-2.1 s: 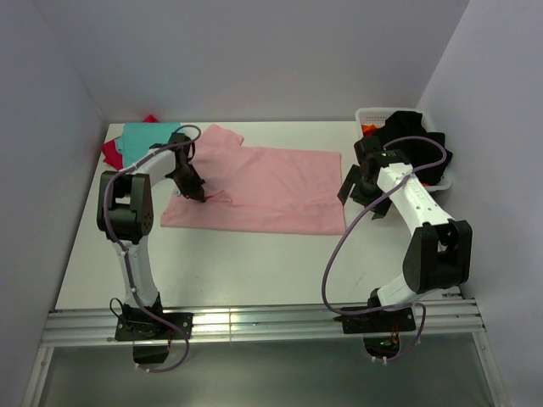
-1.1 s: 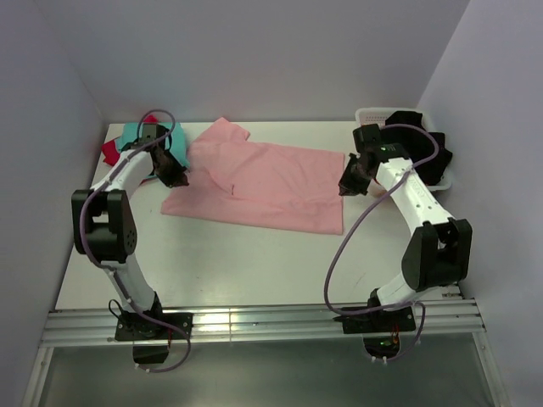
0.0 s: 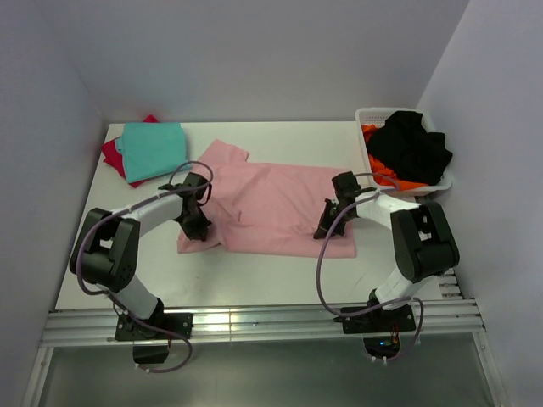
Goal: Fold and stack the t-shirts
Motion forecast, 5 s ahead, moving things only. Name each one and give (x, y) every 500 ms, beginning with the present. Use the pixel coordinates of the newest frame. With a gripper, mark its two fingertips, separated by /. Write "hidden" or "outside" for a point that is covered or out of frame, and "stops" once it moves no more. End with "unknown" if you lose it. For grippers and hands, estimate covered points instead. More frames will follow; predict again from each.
pink t-shirt: (265, 205) (268, 226) stops
robot's left gripper: (203, 239)/(203, 239) (192, 247)/(193, 247) (195, 162)/(216, 148) (208, 156)/(222, 142) (203, 160)/(215, 149) (216, 166)/(226, 159) (218, 167)/(218, 167) (209, 172)/(209, 172) (204, 177)/(204, 177) (202, 181)/(202, 181) (202, 181)/(202, 181)
robot's right gripper: (315, 237)/(315, 237) (328, 248)/(331, 250) (311, 194)/(331, 204) (319, 198)/(339, 209) (314, 190)/(334, 201) (316, 188)/(336, 199) (332, 183)/(350, 192) (343, 173)/(358, 179) (343, 180)/(358, 185) (347, 180)/(359, 183) (351, 181)/(358, 182)

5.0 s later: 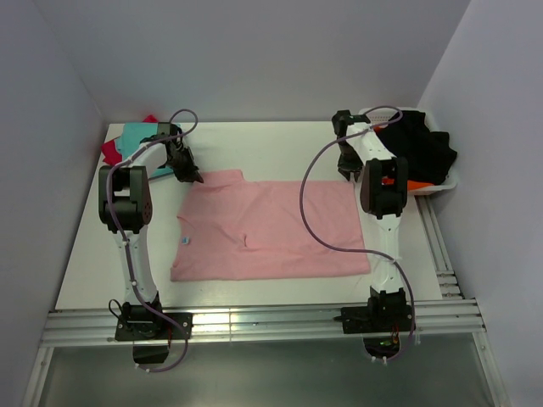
pink t-shirt: (268, 227) (268, 227) (268, 227) (268, 227) (265, 226) (264, 226) (264, 233) (265, 244) stops
robot's left gripper: (202, 181)/(202, 181) (202, 182)/(202, 182) (202, 182)/(202, 182) (199, 181)/(199, 181) (196, 171)/(196, 171) (192, 164)/(192, 164) (190, 189)/(190, 189) (177, 236)/(203, 224) (186, 232)/(204, 221) (216, 220)/(216, 220) (218, 222)/(218, 222)
robot's right gripper: (351, 181)/(358, 182) (344, 183)/(358, 185) (352, 185)/(354, 186) (353, 185)/(353, 185) (349, 182)/(349, 182) (346, 181)/(346, 181) (350, 201)/(350, 201) (342, 233)/(366, 245) (340, 214)/(364, 228) stops

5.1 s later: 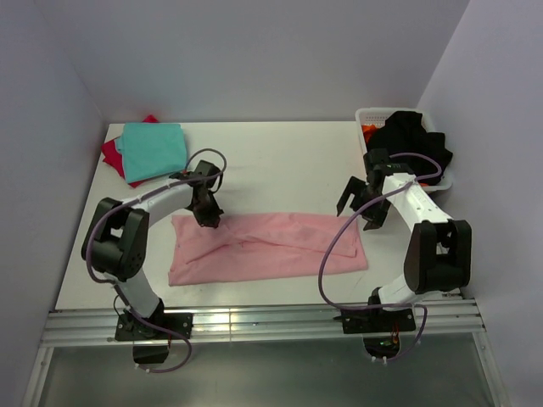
pink t-shirt: (266, 247) (266, 247) (266, 247) (266, 247) (266, 247) (266, 247) (266, 248) (266, 248) (262, 253) (258, 258) (258, 258)
robot's left gripper: (217, 226)/(217, 226) (221, 248)/(221, 248) (234, 224)/(243, 219) (211, 233)/(228, 227) (219, 229)/(219, 229) (222, 243)/(223, 243) (235, 267)/(262, 251) (217, 239)/(217, 239) (208, 258)/(208, 258) (207, 264)/(207, 264) (206, 271)/(206, 271)

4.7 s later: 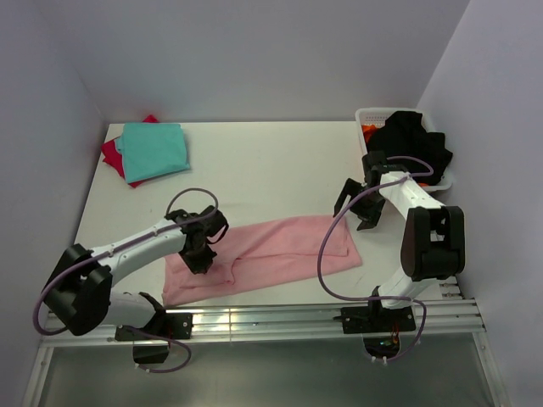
pink t-shirt: (258, 258) (258, 258) (258, 258) (258, 258) (258, 257) (253, 249) (239, 233) (233, 226) stops
robot's left gripper: (204, 271)/(204, 271) (206, 270)/(206, 270) (209, 293)/(209, 293) (206, 277)/(206, 277) (191, 266)/(191, 266) (193, 247)/(193, 247) (236, 161)/(238, 160) (225, 125)/(245, 110) (188, 256)/(211, 244) (180, 288)/(201, 271) (186, 308)/(201, 290)
robot's right gripper: (335, 216)/(357, 228) (339, 217)/(360, 230) (341, 217)/(362, 230) (338, 215)/(358, 228) (330, 223)/(334, 225) (332, 231)/(332, 231) (254, 283)/(254, 283) (239, 264)/(247, 261) (262, 265)/(286, 261) (266, 265)/(287, 271) (282, 256)/(300, 266)

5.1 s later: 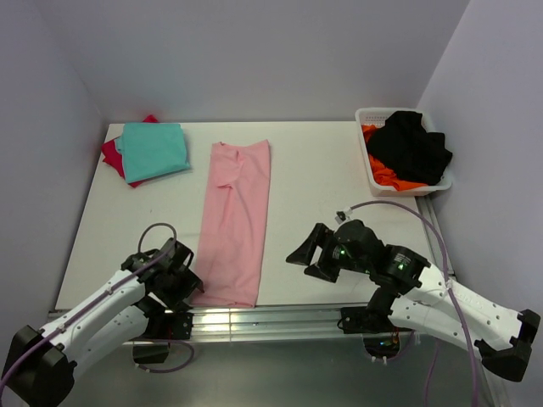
pink t-shirt: (233, 226) (233, 228) (233, 229) (233, 229) (234, 228) (236, 223) (238, 210) (239, 201) stops
robot's left gripper: (189, 307)/(201, 292) (197, 306)/(199, 302) (198, 305)/(199, 304) (198, 305)/(199, 304) (199, 305)/(199, 304) (200, 287)/(201, 287) (203, 252)/(203, 251) (206, 224)/(206, 223) (195, 189)/(215, 173) (176, 214)/(197, 195) (192, 256)/(209, 238)
robot's right gripper: (287, 258)/(303, 270) (273, 280)/(291, 290) (235, 302)/(254, 308) (242, 305)/(262, 310) (239, 310)/(247, 311) (252, 304)/(252, 304) (252, 269)/(252, 269) (259, 227)/(259, 227) (237, 174)/(261, 183) (268, 199)/(293, 209) (263, 240)/(287, 250)

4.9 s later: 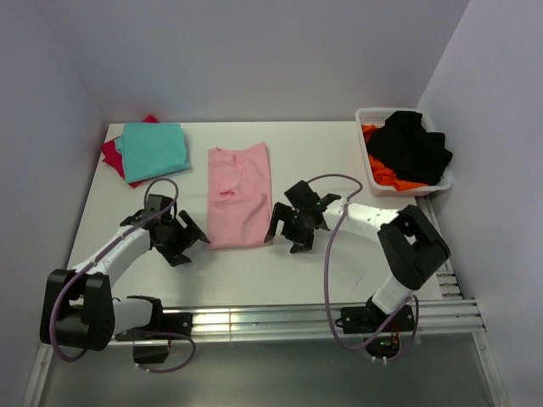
pink t-shirt: (239, 198) (239, 198) (242, 201) (253, 214) (256, 227) (258, 234) (260, 240) (272, 224) stops
robot's left gripper: (190, 259)/(208, 241) (202, 249)/(216, 233) (215, 243)/(215, 243) (212, 250)/(212, 250) (210, 243)/(210, 243) (211, 253)/(211, 253) (213, 259)/(213, 259) (218, 170)/(237, 153) (196, 219)/(219, 201) (216, 242)/(235, 223) (241, 227)/(256, 212)
robot's right gripper: (266, 240)/(290, 250) (251, 232)/(269, 239) (263, 240)/(263, 240) (277, 252)/(277, 252) (284, 258)/(284, 258) (290, 270)/(290, 270) (290, 273)/(290, 273) (285, 157)/(307, 167) (302, 225)/(326, 235) (312, 228)/(337, 237) (324, 236)/(350, 245)

